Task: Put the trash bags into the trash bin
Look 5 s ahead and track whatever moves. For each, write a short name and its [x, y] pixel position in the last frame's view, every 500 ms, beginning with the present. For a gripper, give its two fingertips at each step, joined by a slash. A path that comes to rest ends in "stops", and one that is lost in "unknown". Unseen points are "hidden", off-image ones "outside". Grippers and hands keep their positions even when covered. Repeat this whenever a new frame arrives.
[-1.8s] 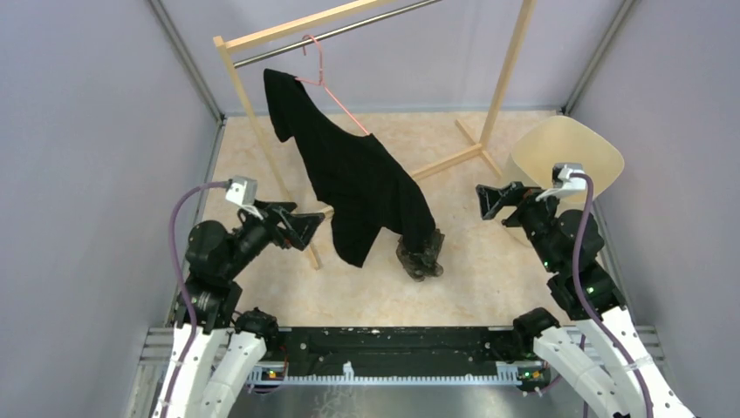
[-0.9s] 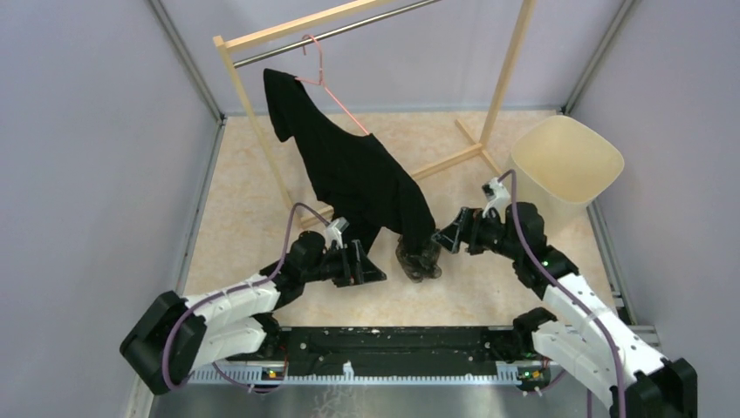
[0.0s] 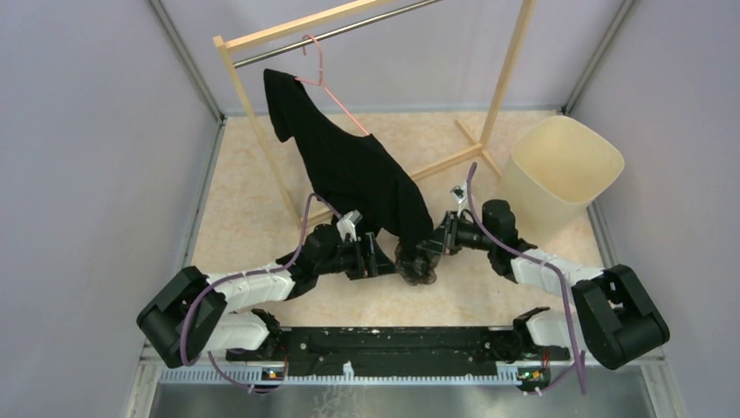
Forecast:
dark translucent trash bag: [417, 260] [427, 282] [421, 283] [414, 284] [396, 276] [387, 277] [388, 288] [400, 281] [414, 262] [430, 255] [435, 253]
robot's left gripper: [381, 272]/[399, 269] [385, 262]/[399, 264] [392, 259]/[397, 271] [401, 263]/[409, 266] [382, 259]/[382, 259] [387, 255]/[387, 255] [395, 268]/[395, 268] [396, 275]/[396, 275] [370, 239]/[387, 246] [386, 263]/[401, 276] [395, 266]/[413, 270]
robot's right gripper: [417, 243]/[417, 243] [428, 249]/[428, 249] [424, 254]/[424, 254] [411, 254]/[411, 254] [424, 245]/[424, 245] [429, 240]/[434, 238] [412, 264]/[418, 247] [408, 251]/[408, 251] [432, 229]/[432, 229] [435, 222]/[435, 222] [440, 216]/[440, 216]

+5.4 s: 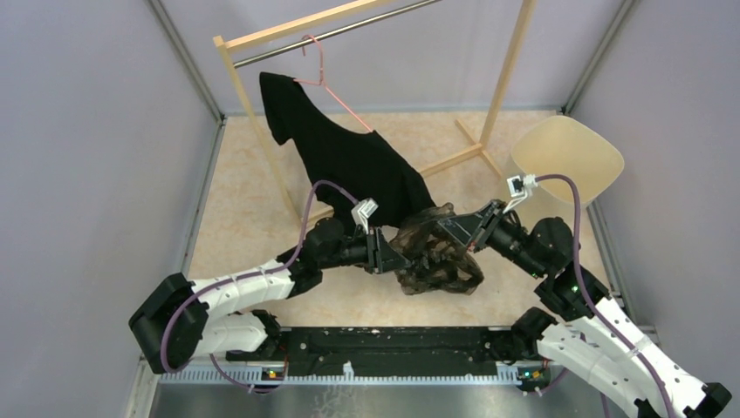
dark translucent trash bag: [436, 253] [404, 246] [384, 247] [373, 247] [375, 234] [362, 233] [360, 244] [384, 253] [388, 249] [381, 244] [366, 238]
robot's left gripper: [406, 261]/[410, 262] [370, 244]/[370, 244] [361, 243]/[361, 243] [354, 237]/[354, 237] [354, 231]/[354, 231] [332, 211]/[332, 211] [300, 225]/[319, 206] [335, 262]/[353, 255] [364, 263]/[375, 268] [371, 256]/[376, 257] [357, 236]/[357, 236]
robot's right gripper: [439, 218]/[439, 218] [442, 230]/[452, 227] [427, 253]/[444, 241] [373, 285]/[382, 262] [362, 276]/[378, 256] [350, 283]/[350, 283] [374, 282]/[374, 282] [385, 268]/[385, 268] [388, 259]/[388, 259] [388, 262]/[388, 262] [393, 259]/[410, 248]

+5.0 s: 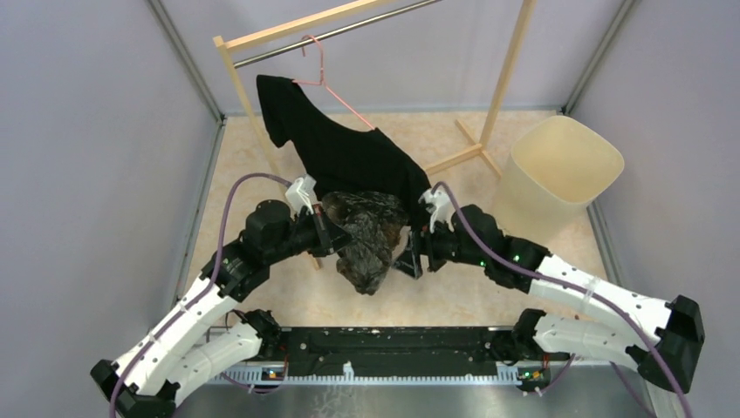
dark translucent trash bag: [365, 238] [360, 237] [366, 241] [379, 248] [396, 255] [399, 256] [387, 256] [366, 260] [365, 268] [369, 272] [374, 278]
robot's left gripper: [356, 236]/[356, 236] [351, 228]/[351, 228] [356, 230]/[356, 230] [326, 222]/[352, 220] [338, 257]/[362, 256] [351, 262]/[373, 260] [368, 247]/[368, 247] [362, 262]/[362, 262] [361, 270]/[361, 270] [361, 277]/[361, 277] [340, 266]/[360, 269]
robot's right gripper: [392, 263]/[410, 250] [358, 287]/[384, 259] [363, 248]/[365, 247] [397, 257]/[397, 257] [433, 253]/[433, 253] [432, 248]/[440, 249] [427, 229]/[441, 226] [417, 238]/[438, 254] [396, 252]/[410, 277] [393, 234]/[403, 258] [412, 256]/[412, 256]

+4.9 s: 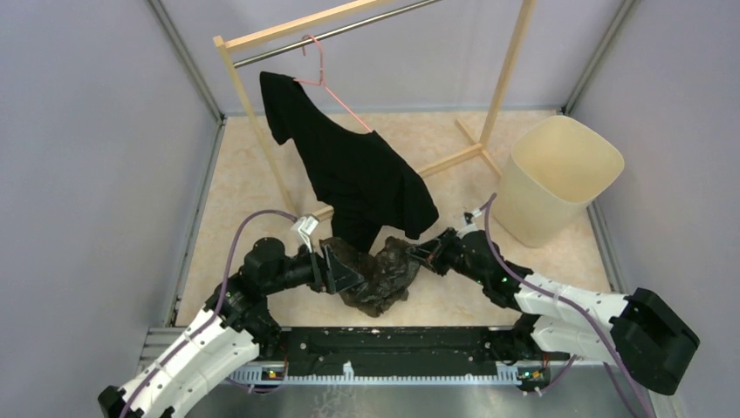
dark translucent trash bag: [372, 276] [380, 284] [386, 279] [388, 249] [377, 274] [349, 219] [351, 260] [353, 255] [346, 244] [339, 233] [347, 251]
robot's left gripper: [347, 272]/[363, 276] [323, 249]/[352, 244] [341, 275]/[356, 274] [360, 175]/[360, 175] [327, 268]/[327, 268] [272, 212]/[272, 212] [257, 215]/[257, 215] [300, 272]/[300, 272] [278, 179]/[278, 179] [267, 210]/[267, 210] [288, 228]/[288, 228]
robot's right gripper: [407, 249]/[407, 249] [417, 252]/[417, 252] [420, 261]/[420, 261] [423, 192]/[423, 192] [424, 288]/[424, 288] [442, 213]/[442, 213] [392, 218]/[392, 218] [405, 284]/[405, 284] [418, 193]/[418, 193] [404, 224]/[404, 224] [409, 236]/[409, 236]

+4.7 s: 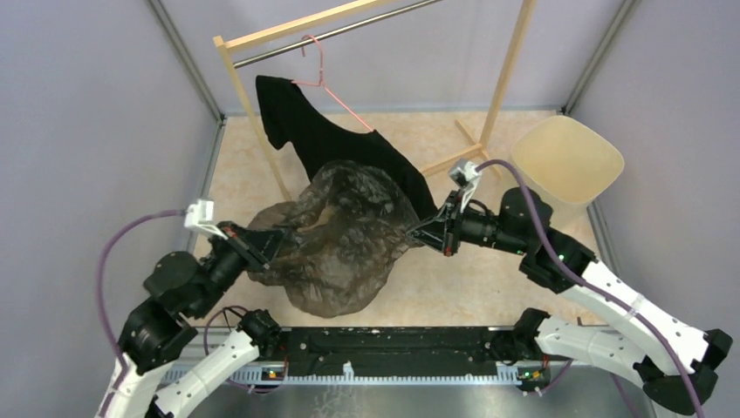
dark translucent trash bag: [335, 240] [357, 260] [398, 244] [418, 229] [368, 214] [361, 194] [359, 208] [332, 234] [321, 250] [323, 254] [328, 253]
cream plastic trash bin: [556, 178] [556, 178] [556, 178] [556, 178] [556, 178] [556, 178] [556, 178] [556, 178] [556, 178] [555, 179] [529, 190]
robot's left gripper: [287, 226]/[287, 226] [313, 215]/[313, 215] [346, 204]/[346, 204] [342, 205]/[342, 205] [289, 175]/[289, 175] [325, 175]/[325, 175] [301, 184]/[301, 184] [277, 175]/[277, 175] [302, 183]/[302, 183] [307, 186]/[307, 186] [316, 186]/[316, 186]
robot's right gripper: [406, 230]/[406, 230] [419, 231]/[419, 231] [454, 197]/[454, 197] [464, 217]/[464, 217] [493, 191]/[493, 191] [424, 216]/[424, 216] [419, 207]/[424, 203] [416, 191]/[441, 179] [492, 138]/[530, 141] [495, 164]/[515, 164] [474, 186]/[474, 186]

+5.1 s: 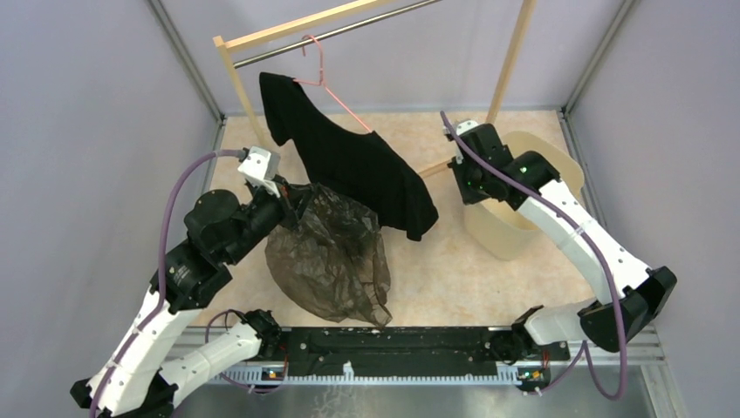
dark translucent trash bag: [330, 253] [337, 247] [344, 241] [347, 234] [336, 227] [345, 214] [381, 193] [417, 173] [463, 176] [496, 185] [518, 195]
cream plastic trash bin: [521, 193] [508, 201] [495, 209] stops
robot's left gripper: [318, 187]/[318, 187] [328, 185]/[328, 185] [326, 179]/[326, 179] [319, 162]/[319, 162] [311, 147]/[311, 147] [288, 145]/[288, 145] [333, 191]/[333, 192] [408, 200]/[408, 203] [469, 217]/[470, 222] [486, 212]/[492, 223] [466, 199]/[478, 221]
robot's right gripper: [466, 192]/[466, 192] [442, 208]/[445, 207] [426, 184]/[457, 170] [339, 198]/[360, 173] [314, 227]/[350, 201] [352, 195]/[357, 193] [377, 166]/[377, 166] [459, 143]/[459, 143] [511, 149]/[511, 149] [580, 157]/[580, 157] [592, 163]/[592, 163]

